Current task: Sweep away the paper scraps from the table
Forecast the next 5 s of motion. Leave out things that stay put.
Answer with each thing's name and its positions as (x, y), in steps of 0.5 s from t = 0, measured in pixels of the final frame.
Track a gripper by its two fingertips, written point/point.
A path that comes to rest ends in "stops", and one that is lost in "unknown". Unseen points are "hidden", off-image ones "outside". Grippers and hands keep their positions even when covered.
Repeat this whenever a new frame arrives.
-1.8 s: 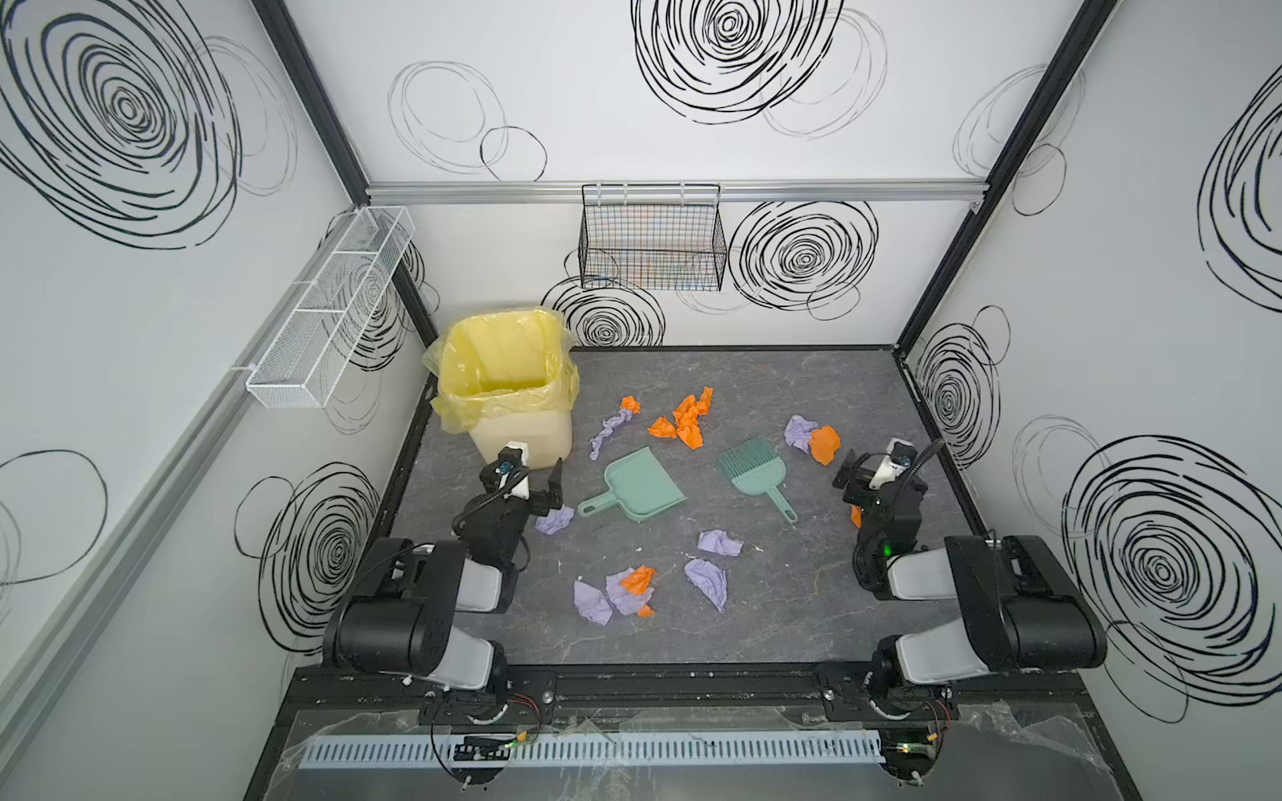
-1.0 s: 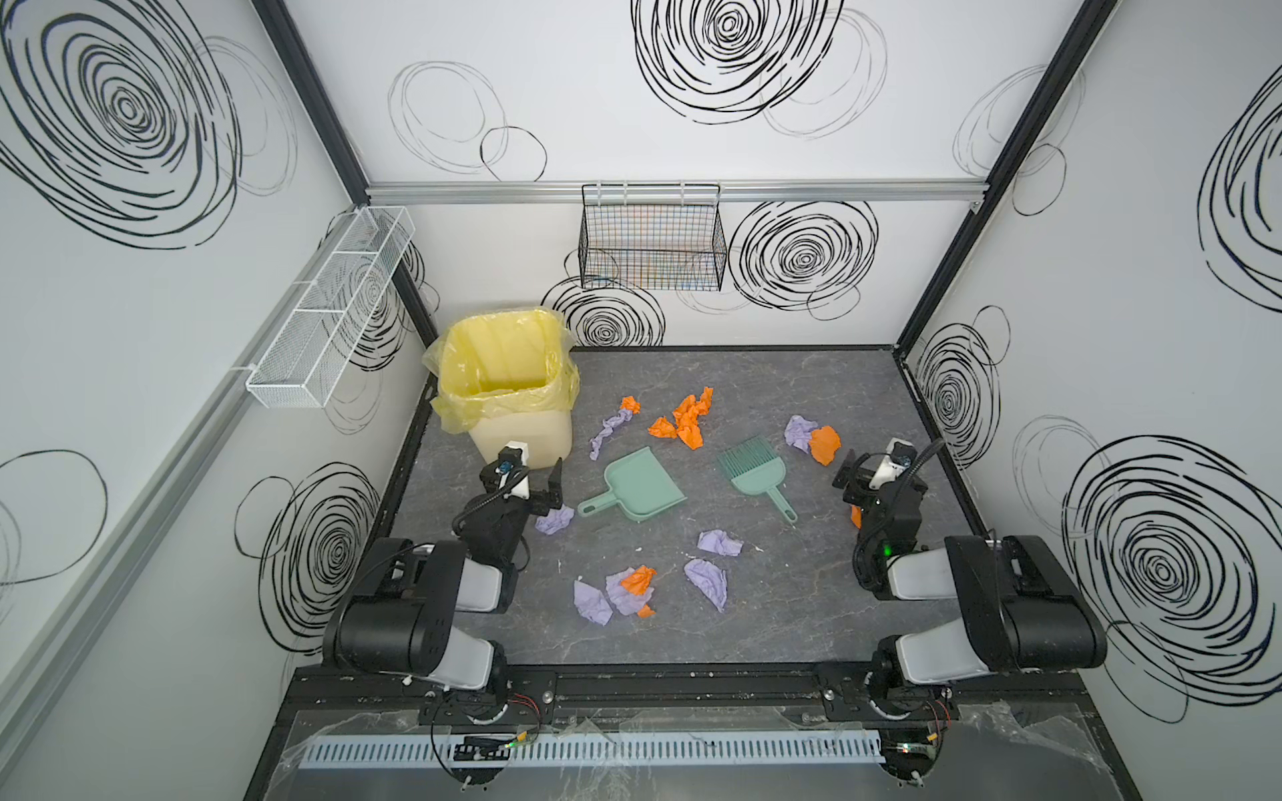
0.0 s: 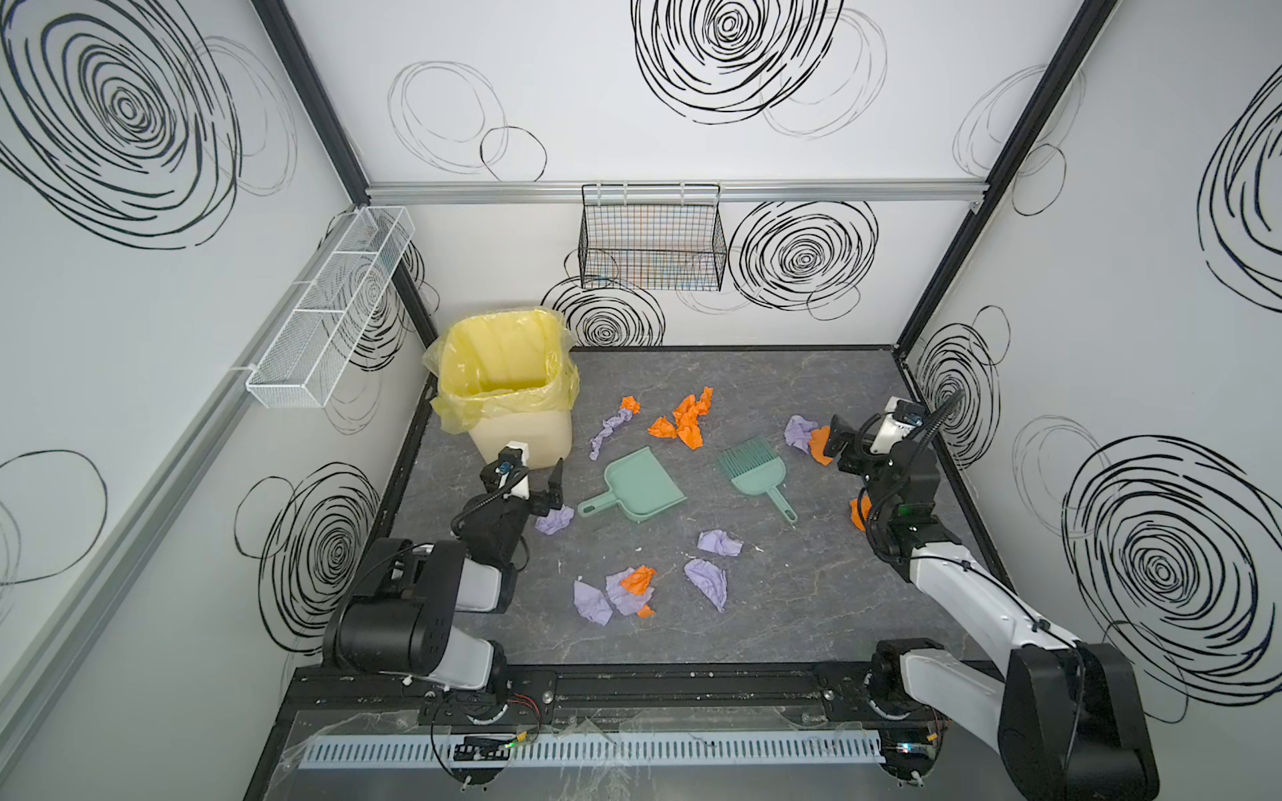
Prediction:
green hand brush: (757, 473) (757, 473) (757, 473) (755, 473) (753, 473) (757, 467) (757, 457) (732, 444) (708, 432) (687, 425) (678, 425)
robot's left gripper: (515, 452)/(560, 460) (518, 452)/(563, 461) (518, 452)/(563, 462) (519, 452)/(564, 462) (520, 452)/(563, 462) (514, 450)/(559, 460) (505, 445)/(552, 455) (541, 428)/(580, 459) (618, 454)/(627, 474) (644, 451)/(651, 464) (657, 441)/(665, 451)
robot's right gripper: (833, 416)/(881, 427) (783, 481)/(821, 479) (766, 497)/(801, 490) (764, 506)/(790, 499) (766, 504)/(776, 501) (771, 498)/(779, 496) (771, 490)/(779, 488) (767, 475)/(775, 473) (721, 478)/(729, 474) (698, 474)/(706, 470) (689, 472)/(698, 468)

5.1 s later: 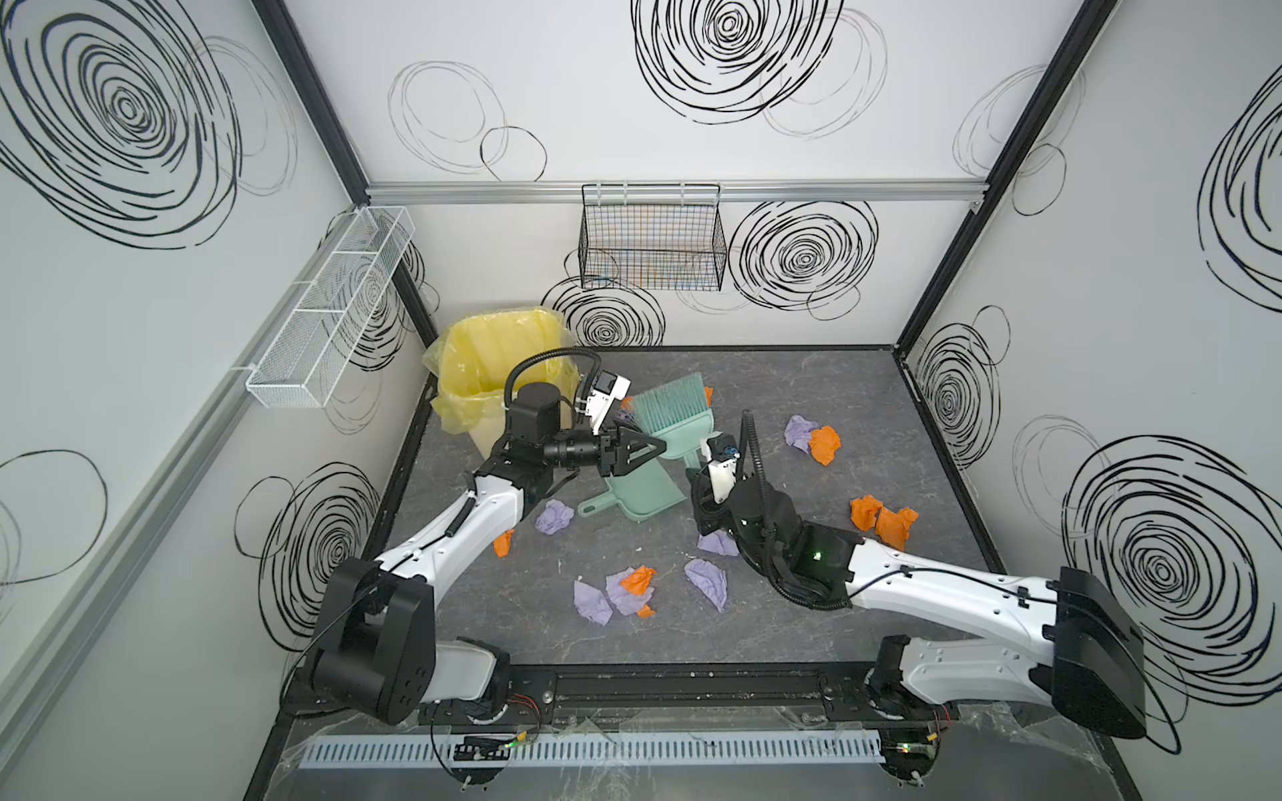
green hand brush: (677, 425) (672, 429) (669, 432) (646, 413) (627, 401) (622, 398) (664, 393) (727, 391) (752, 418) (750, 427) (745, 431)
robot's left gripper: (657, 438)/(665, 448) (660, 439)/(666, 446) (662, 444)/(664, 446) (645, 429)/(646, 431) (620, 414)/(620, 414) (619, 418)/(618, 419) (617, 417)/(616, 422) (583, 425)/(601, 448) (585, 494)/(599, 526) (595, 491)/(608, 520) (594, 486)/(606, 512)
robot's right gripper: (688, 473)/(696, 469) (679, 478)/(688, 474) (674, 479)/(689, 473) (687, 495)/(707, 482) (662, 471)/(671, 458) (645, 446)/(648, 441) (651, 439)/(652, 438) (742, 434)/(743, 433) (767, 465)/(769, 465) (765, 468)/(767, 468) (759, 471)/(761, 471)

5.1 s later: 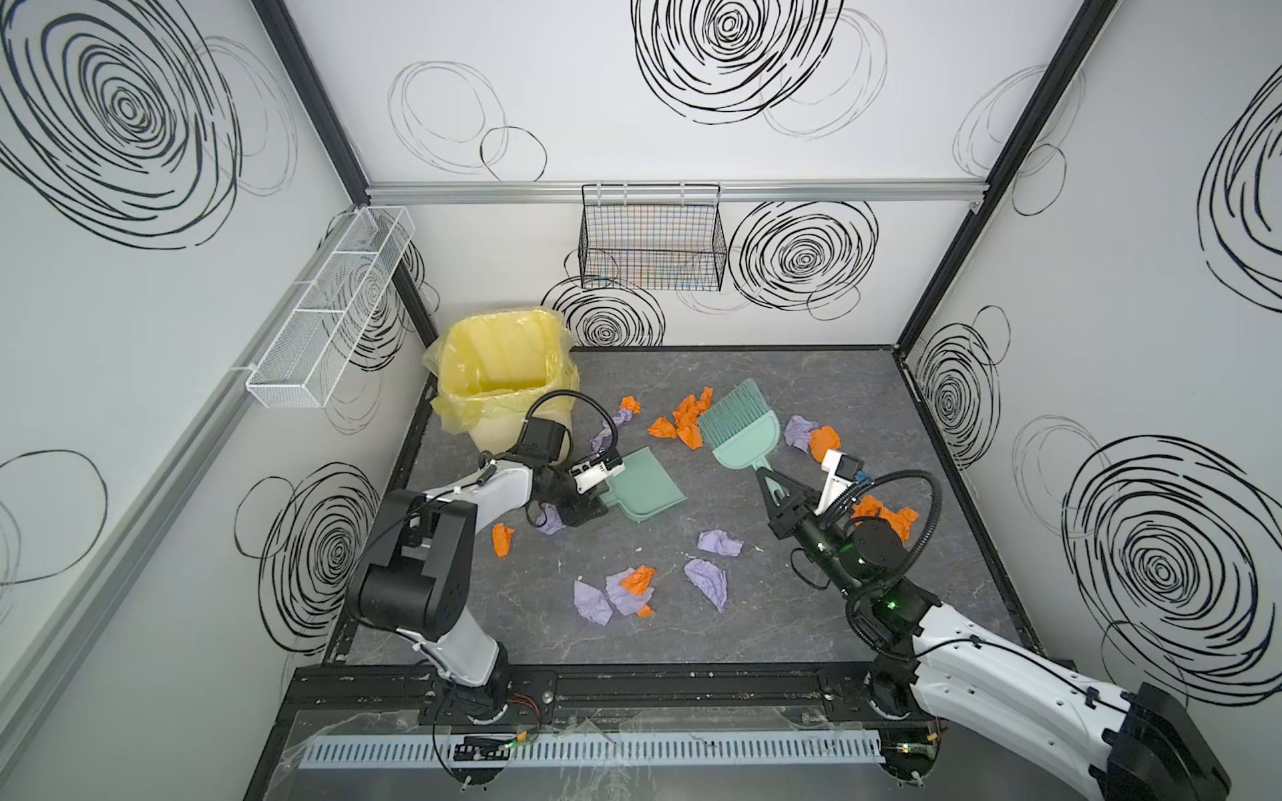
green hand brush: (743, 433) (743, 433) (735, 439) (728, 442) (721, 445) (721, 447) (719, 449) (718, 449) (704, 456) (656, 466) (560, 515)
green dustpan: (637, 487) (639, 491) (615, 495) (610, 499) (605, 503) (605, 503) (605, 503) (605, 507) (587, 495) (544, 496) (534, 482)
robot's left gripper: (596, 490)/(607, 512) (598, 500)/(603, 510) (570, 504)/(575, 515) (562, 507)/(568, 532) (565, 505)/(571, 531) (567, 503)/(572, 525) (572, 507)/(576, 526) (572, 510)/(574, 522) (556, 494)/(559, 507) (502, 510)/(506, 524) (490, 499)/(497, 512)
robot's right gripper: (759, 471)/(761, 471) (759, 472)/(761, 471) (752, 476)/(754, 476) (742, 482)/(743, 482) (740, 482)/(742, 482) (739, 483)/(741, 483) (738, 484)/(740, 484) (736, 485)/(738, 485) (737, 492)/(739, 492) (681, 484)/(683, 485) (589, 516)/(590, 516)

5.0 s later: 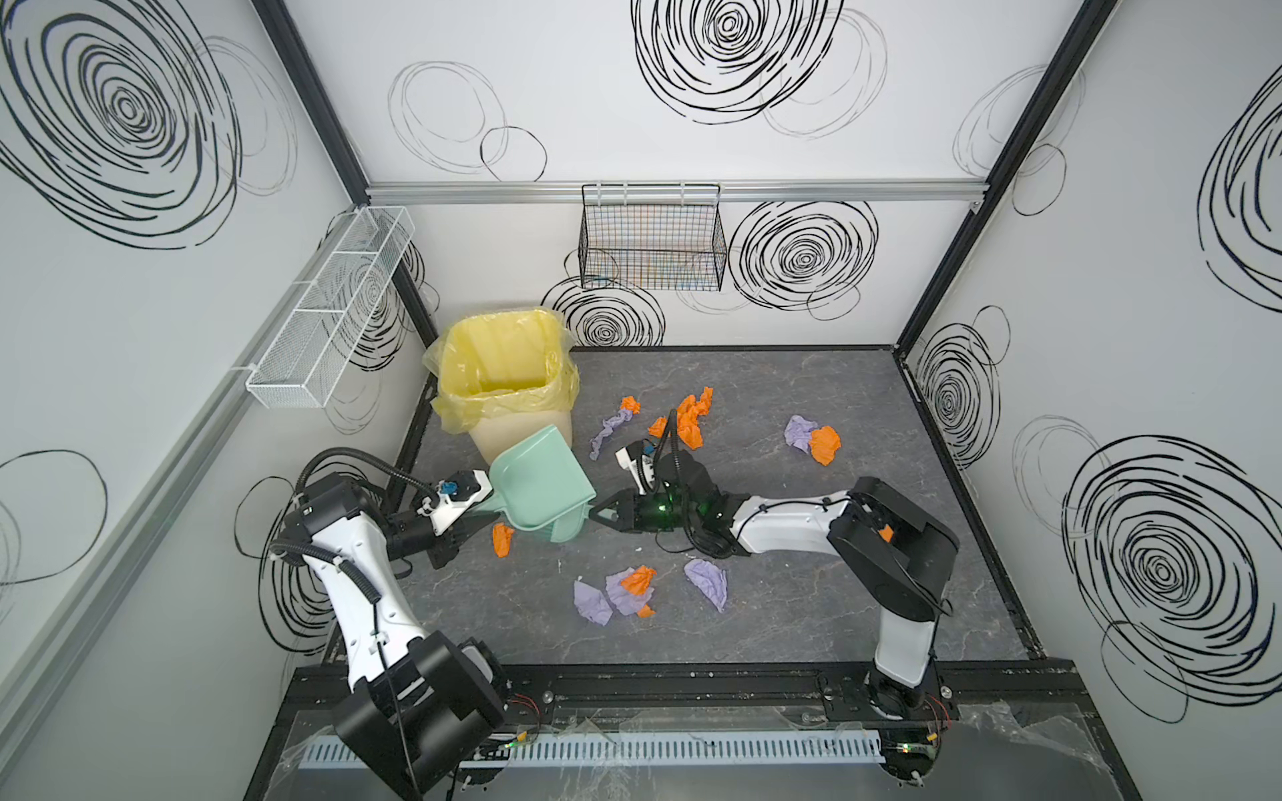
green hand brush: (563, 515) (513, 523) (550, 525) (617, 508) (635, 468) (621, 415) (628, 386) (646, 429) (694, 464) (635, 434) (614, 435)
green dustpan: (535, 483) (529, 479) (527, 480) (527, 482) (531, 485) (537, 489) (542, 492) (545, 494) (547, 496) (559, 503) (566, 505)
purple paper scrap: hidden (555, 519) hidden hidden hidden (649, 491) (649, 491) (649, 491) (655, 504) (649, 498) (647, 497)
oblong orange paper scrap: (503, 541) (503, 541) hidden hidden hidden (635, 509) stops
twisted purple paper scrap: (609, 431) (609, 431) (609, 431) (609, 431) (609, 431) (609, 431) (609, 431) (600, 453) (595, 456) (595, 457) hidden
small orange paper scrap: (629, 405) (629, 405) (629, 405) (629, 405) hidden hidden (633, 407) hidden hidden (703, 475) (703, 475)
robot's left gripper: (490, 499)/(497, 512) (486, 498)/(493, 510) (485, 501)/(491, 513) (485, 503)/(492, 515) (485, 503)/(492, 515) (494, 507)/(500, 520) (500, 512)/(506, 525) (503, 514)/(509, 527) (506, 516)/(511, 529) (518, 518)/(523, 531) (526, 521)/(530, 534)
robot's right gripper: (593, 515)/(594, 515) (541, 516)/(543, 517) (559, 532)/(560, 532) (631, 511)/(633, 512) (665, 477)/(667, 477) (638, 423)/(639, 424) (644, 388)/(645, 389) (663, 431)/(665, 433) (721, 475)/(722, 477) (660, 432)/(661, 433) (626, 434)/(628, 435)

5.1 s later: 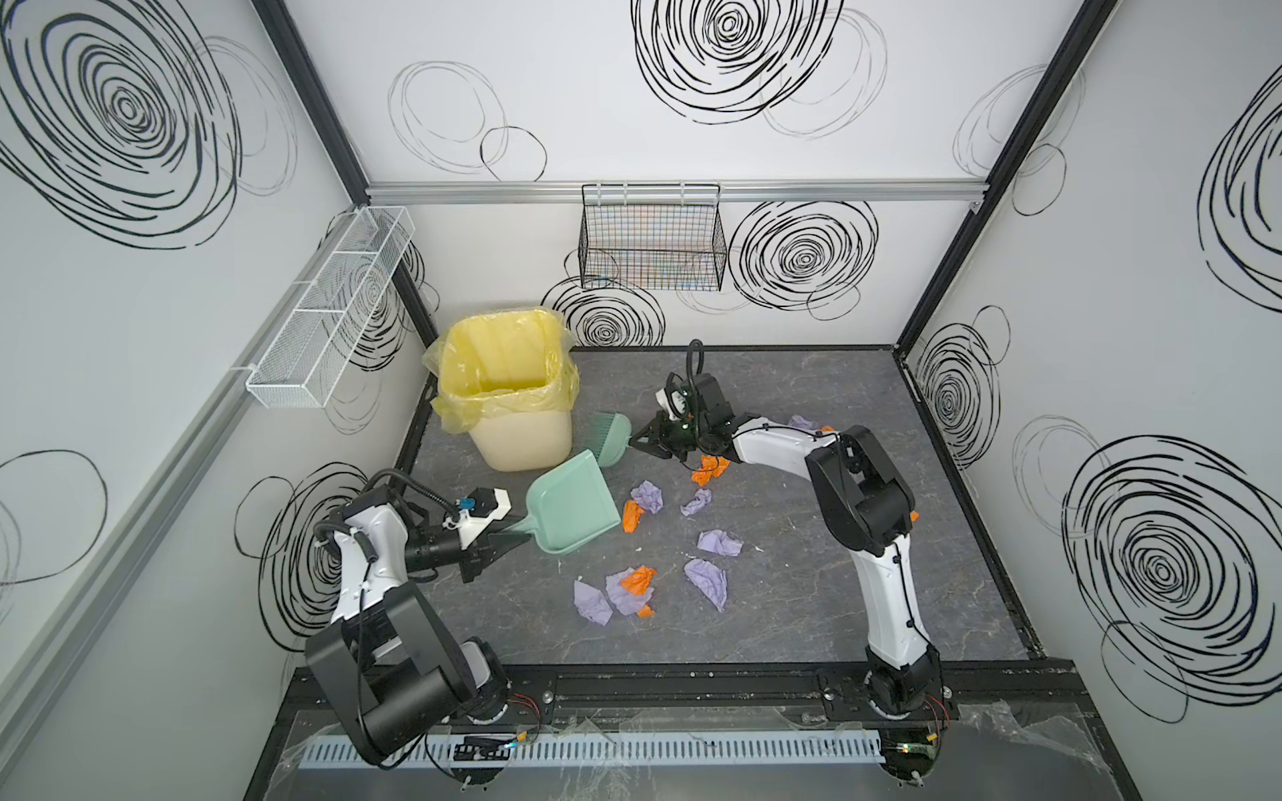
green hand brush: (613, 439) (662, 464) (649, 499) (606, 575) (623, 575) (655, 522) (683, 502) (705, 572) (727, 554) (727, 489) hidden
oblong orange paper scrap: (631, 515) (631, 515) hidden (631, 515) (631, 515) (646, 491) (663, 462) stops
small orange paper scrap: (703, 475) (703, 475) hidden hidden hidden hidden hidden (725, 461) (725, 461) hidden (721, 457)
purple paper scrap: (719, 543) (719, 543) (719, 543) (719, 543) (719, 543) (721, 544) (723, 545) (725, 542) (736, 525) (751, 488) (756, 487)
purple paper scrap: (707, 581) (707, 581) (707, 581) (707, 581) (707, 581) (707, 581) (707, 581) hidden hidden (755, 517) (755, 517)
purple paper scrap: (591, 601) (591, 601) (591, 601) (592, 599) (595, 589) hidden hidden (695, 471) stops
purple paper scrap: (627, 593) (627, 593) (627, 593) (627, 593) hidden hidden (711, 499) (711, 499) (711, 499) hidden (723, 487)
orange paper scrap: (639, 585) (639, 585) (639, 585) (641, 584) (649, 579) (688, 535) (721, 507) (721, 507) (721, 507) hidden (733, 487)
robot's right gripper: (632, 441)/(633, 442) (703, 458)/(705, 459) (680, 496)/(682, 497) (636, 567)/(637, 567) (651, 557)/(653, 557) (686, 495)/(688, 494) (702, 494)/(704, 493) (733, 580)/(735, 578) (749, 550)/(752, 549) (744, 496)/(746, 495) (850, 438)/(854, 439)

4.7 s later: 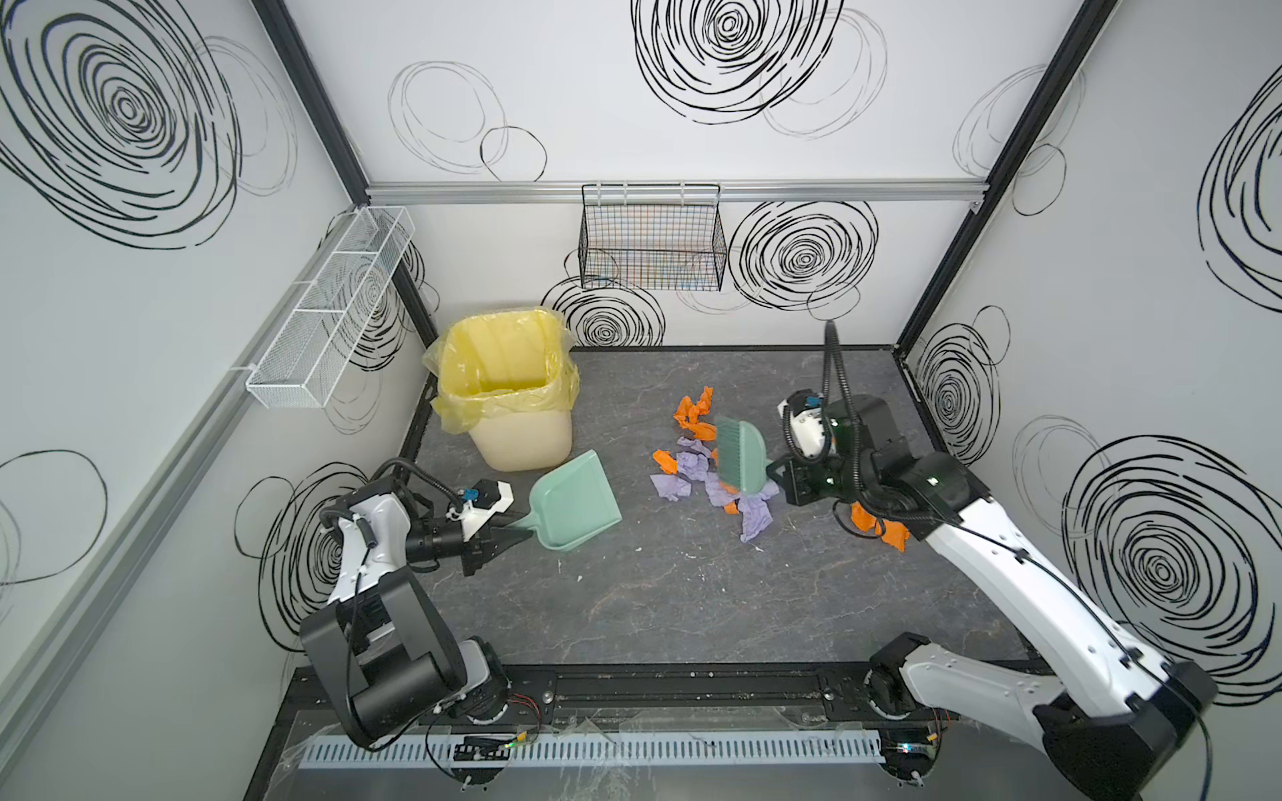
green hand brush: (745, 457) hidden hidden (872, 509) (835, 482) (797, 455) (838, 430) (820, 441) (769, 466) hidden hidden
green dustpan: (569, 503) (575, 507) (575, 511) (577, 514) (586, 508) (595, 503) (600, 482) (609, 477) (626, 479) (646, 489) (653, 497)
purple paper scrap: (669, 487) (669, 487) (669, 487) (669, 487) (666, 488) (663, 489) (663, 489) (663, 489) (659, 495) (658, 507) (655, 509)
round orange paper scrap: hidden (823, 445) hidden hidden hidden hidden (823, 447) (799, 454) hidden hidden hidden
orange paper scrap: (865, 513) (865, 513) (856, 513) (840, 509) (796, 492) (751, 475) (751, 475) (751, 475) (724, 489) (705, 509) (695, 515)
orange paper scrap: (895, 527) (895, 527) (879, 526) (856, 522) (809, 508) (761, 495) (761, 495) (761, 495) (756, 501) (746, 512) (741, 517)
purple paper scrap: (757, 489) (755, 487) (755, 487) (753, 488) (744, 492) (735, 497) (735, 497) (735, 497) (730, 503) (730, 529) (731, 545)
purple paper scrap: (755, 517) (755, 517) (755, 517) (755, 518) (754, 522) (753, 527) (753, 527) (753, 527) (753, 530) (757, 539) (761, 543)
purple paper scrap: (691, 467) (691, 467) (691, 467) (691, 467) (688, 468) (685, 469) (685, 469) (685, 469) (687, 472) (679, 484) (653, 495)
purple paper scrap: (723, 489) (723, 487) (723, 487) (722, 487) (714, 490) (707, 493) (707, 493) (707, 493) (700, 502) (690, 525) (683, 541)
orange paper scrap: (733, 489) (733, 487) (733, 487) (731, 487) (722, 488) (713, 489) (713, 489) (713, 489) (708, 497) (686, 521) (657, 541)
robot's left gripper: (528, 519)/(532, 531) (537, 522)/(540, 534) (537, 526)/(539, 539) (537, 527)/(539, 540) (550, 517)/(553, 529) (559, 502)/(561, 514) (567, 472)/(567, 484) (579, 468)/(579, 479) (594, 469)/(594, 481) (618, 484)/(618, 496) (626, 490)/(626, 501)
robot's right gripper: (765, 472)/(768, 471) (881, 462)/(884, 463) (897, 502)/(900, 503) (862, 504)/(865, 505) (793, 483)/(796, 483) (803, 451)/(807, 451) (852, 432)/(855, 432) (821, 441)/(824, 441) (768, 462)/(771, 461) (724, 485)/(727, 484) (696, 484)/(699, 483)

